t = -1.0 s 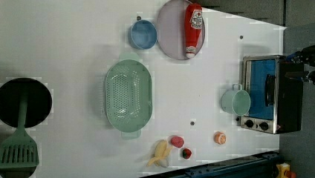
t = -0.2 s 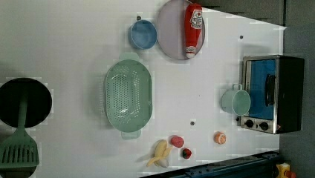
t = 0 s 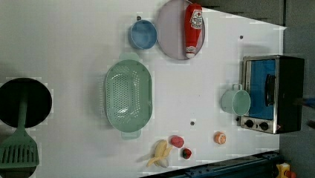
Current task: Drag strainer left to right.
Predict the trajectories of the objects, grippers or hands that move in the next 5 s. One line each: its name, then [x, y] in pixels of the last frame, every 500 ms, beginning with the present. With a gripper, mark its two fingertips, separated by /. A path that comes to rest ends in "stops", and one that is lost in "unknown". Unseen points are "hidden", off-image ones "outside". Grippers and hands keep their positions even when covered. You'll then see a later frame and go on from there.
green oval strainer: [128, 96] [128, 96] [128, 96] [128, 96] [131, 96] [138, 96] [147, 96] [166, 96] [187, 91] [205, 91] [209, 92]
black robot gripper: [294, 102]/[306, 123] [200, 100]/[218, 123] [139, 101]/[151, 126] [135, 95]/[142, 119] [137, 89]/[141, 112] [144, 86]/[147, 109] [153, 86]/[155, 109] [170, 85]/[172, 107] [190, 82]/[191, 102] [210, 82]/[210, 102] [214, 82]/[216, 102]

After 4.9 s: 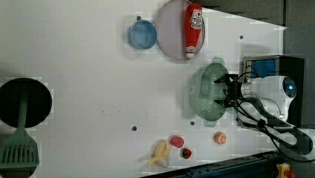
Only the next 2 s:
black robot gripper: [214, 82]/[214, 101] [215, 83]/[221, 102] [243, 78]/[254, 97] [288, 89]/[299, 111] [304, 96]/[314, 117]

